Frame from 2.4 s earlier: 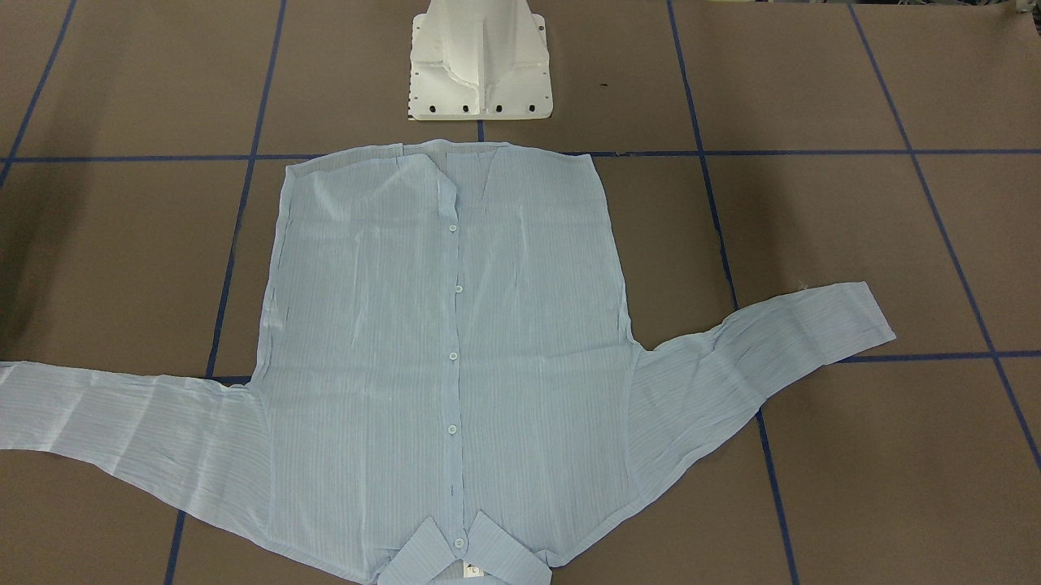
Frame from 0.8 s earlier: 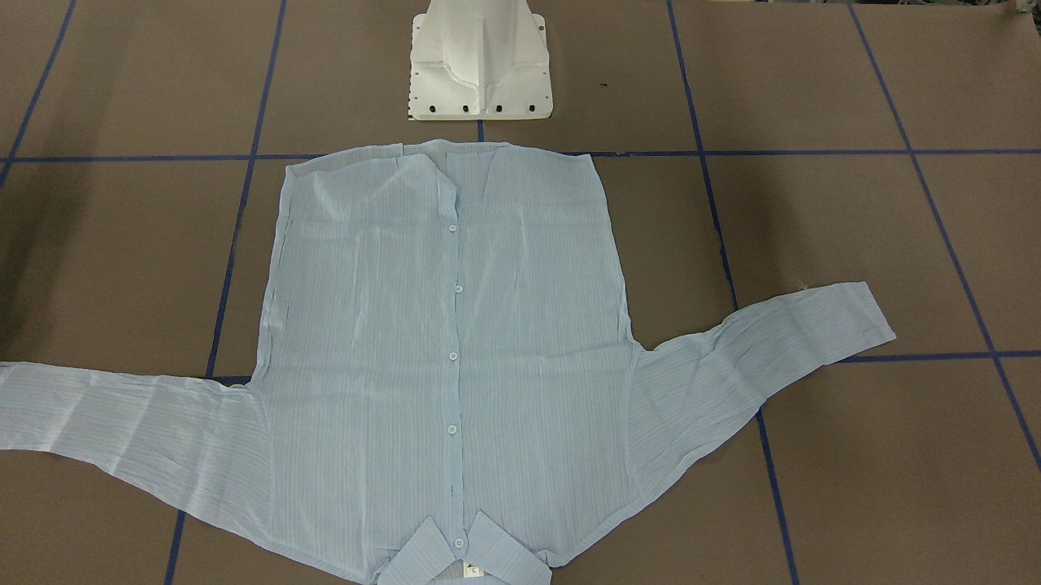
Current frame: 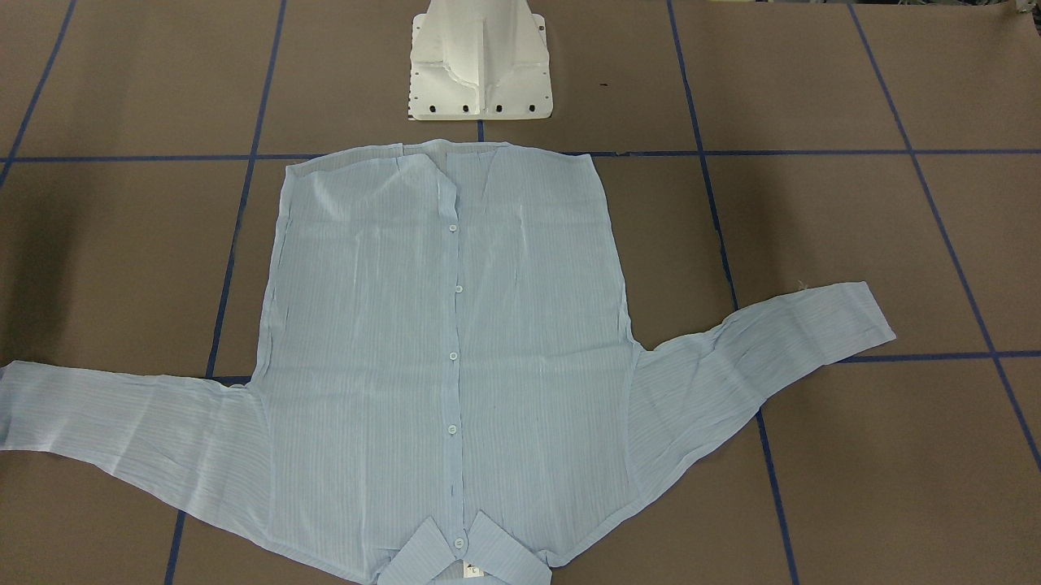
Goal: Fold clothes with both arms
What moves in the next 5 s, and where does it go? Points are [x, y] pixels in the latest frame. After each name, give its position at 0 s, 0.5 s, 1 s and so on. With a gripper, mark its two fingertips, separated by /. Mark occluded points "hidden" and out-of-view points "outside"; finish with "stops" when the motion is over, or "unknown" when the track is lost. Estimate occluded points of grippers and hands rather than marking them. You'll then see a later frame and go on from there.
light blue button-up shirt: [442, 372] [444, 372] [461, 369] [477, 366] stops
robot's left gripper: outside outside outside outside outside outside outside outside/[1005, 302] [937, 314]/[891, 313] [884, 307]/[842, 311] [880, 306]/[838, 314]
robot's right gripper: outside outside [237, 388]/[236, 388] [453, 387]/[453, 387] [525, 390]/[524, 390] [561, 389]/[552, 392] [606, 366]/[552, 384] [560, 345]/[494, 358] [414, 345]/[344, 352] [310, 335]/[238, 346] [303, 332]/[232, 344]

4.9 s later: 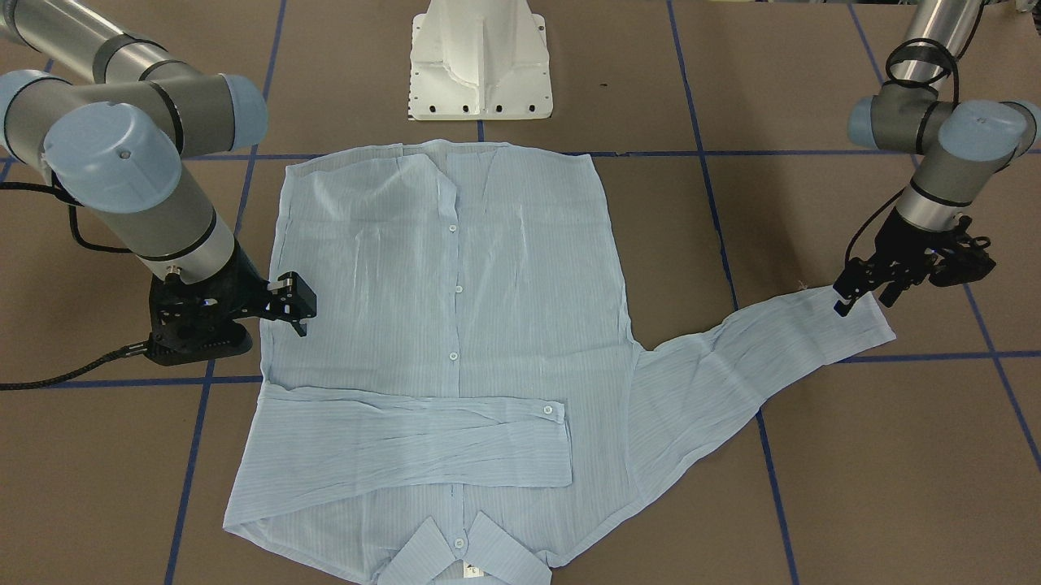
robot's left gripper: [880, 306]/[838, 314] [882, 299]/[840, 308] [886, 296]/[849, 305] [884, 299]/[854, 306] [880, 302]/[858, 308] [873, 307]/[863, 309] [873, 306]/[866, 308] [886, 300]/[857, 309] [885, 302]/[856, 310] [878, 305]/[863, 309] [869, 308]/[869, 308]

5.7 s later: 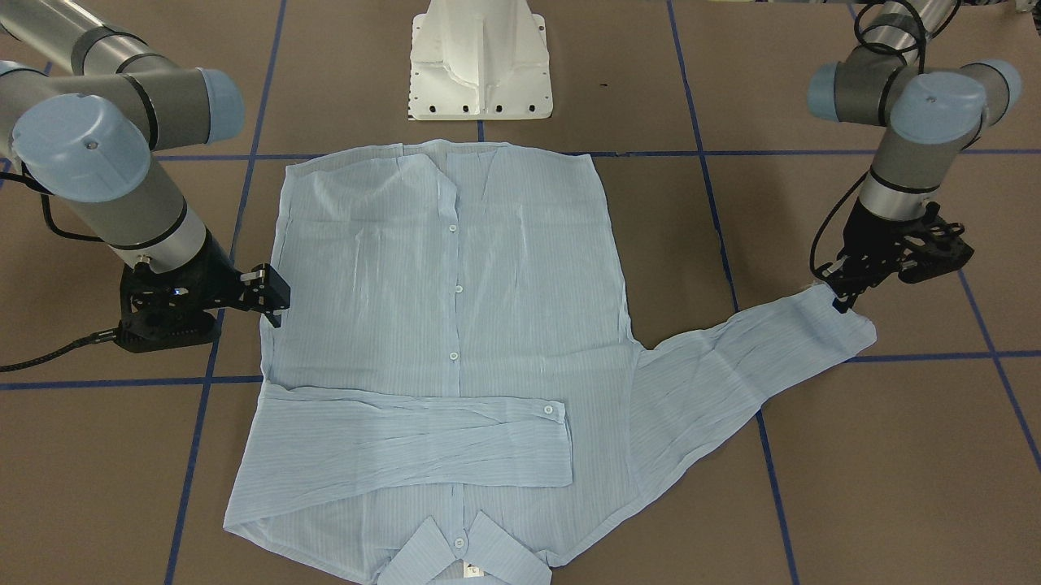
light blue button-up shirt: [478, 366] [468, 366] [459, 366] [451, 366] stops
robot's left gripper: [843, 309]/[842, 309] [761, 332]/[761, 332] [647, 325]/[647, 325] [578, 307]/[578, 307] [549, 291]/[549, 291] [508, 326]/[508, 326] [427, 358]/[426, 358] [391, 329]/[370, 333] [430, 323]/[369, 324] [521, 299]/[463, 294] [578, 256]/[519, 247]
robot's right gripper: [278, 324]/[207, 334] [234, 297]/[164, 305] [189, 283]/[117, 290] [185, 282]/[113, 290] [184, 283]/[112, 290] [184, 284]/[112, 290] [184, 284]/[112, 291] [189, 283]/[117, 289] [202, 282]/[132, 288] [275, 251]/[214, 254] [319, 201]/[265, 198]

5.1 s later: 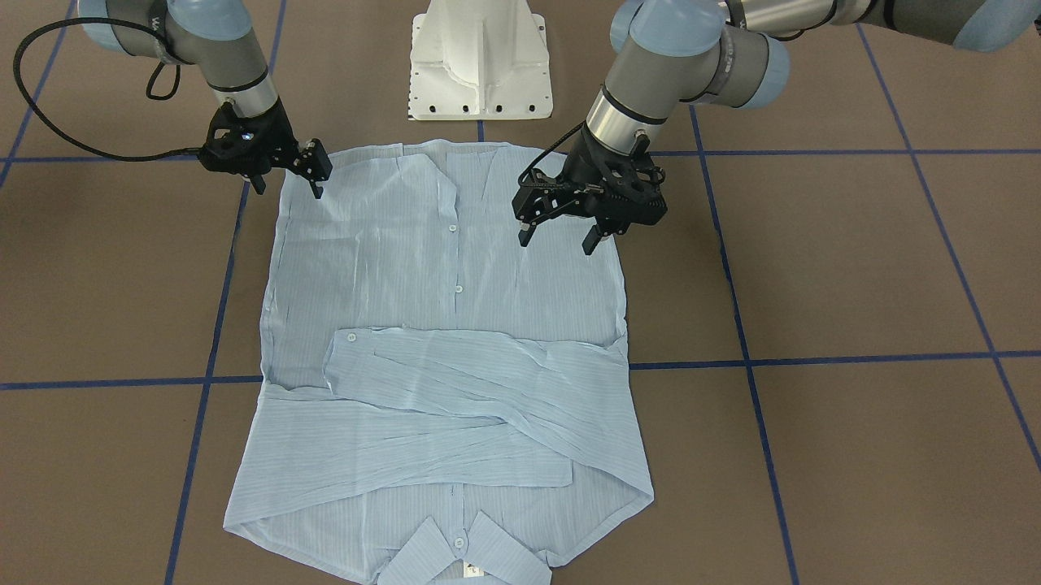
robot's left gripper: [582, 253]/[523, 244] [582, 250]/[523, 241] [579, 249]/[520, 239] [579, 250]/[520, 240] [579, 251]/[520, 242] [581, 253]/[522, 244] [580, 254]/[523, 246] [584, 256]/[528, 248] [614, 225]/[561, 222] [603, 165]/[558, 170] [597, 168]/[559, 174]
robot's right gripper: [319, 197]/[266, 194] [323, 183]/[272, 180] [321, 178]/[275, 174] [317, 178]/[273, 174] [309, 180]/[282, 177] [304, 182]/[281, 179] [293, 182]/[286, 181] [295, 184]/[294, 184] [305, 191]/[304, 191] stops

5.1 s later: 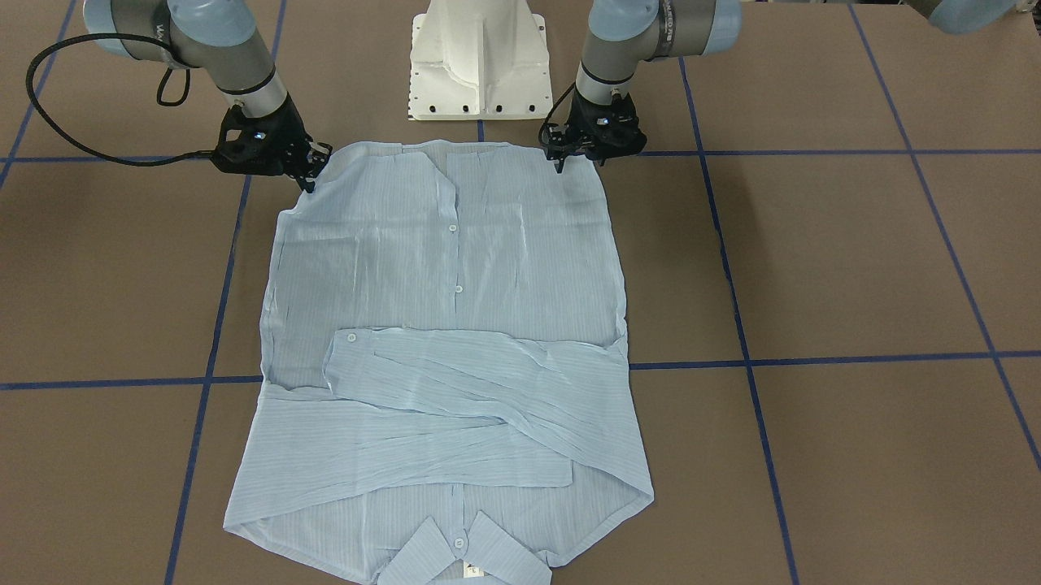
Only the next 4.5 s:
robot's left gripper: [599, 170]/[561, 177] [598, 175]/[569, 180] [597, 175]/[572, 180] [593, 176]/[575, 179] [589, 178]/[581, 179] [585, 180]/[585, 180] [597, 193]/[597, 193] [603, 192]/[603, 192] [592, 167]/[592, 167] [595, 148]/[595, 148]
robot's right gripper: [309, 192]/[309, 192] [306, 194]/[306, 194] [304, 195]/[304, 195] [302, 196]/[301, 196] [302, 194]/[301, 194] [297, 197]/[296, 197] [290, 201]/[289, 201] [281, 199]/[280, 199] [277, 191]/[276, 191] [263, 181]/[262, 181]

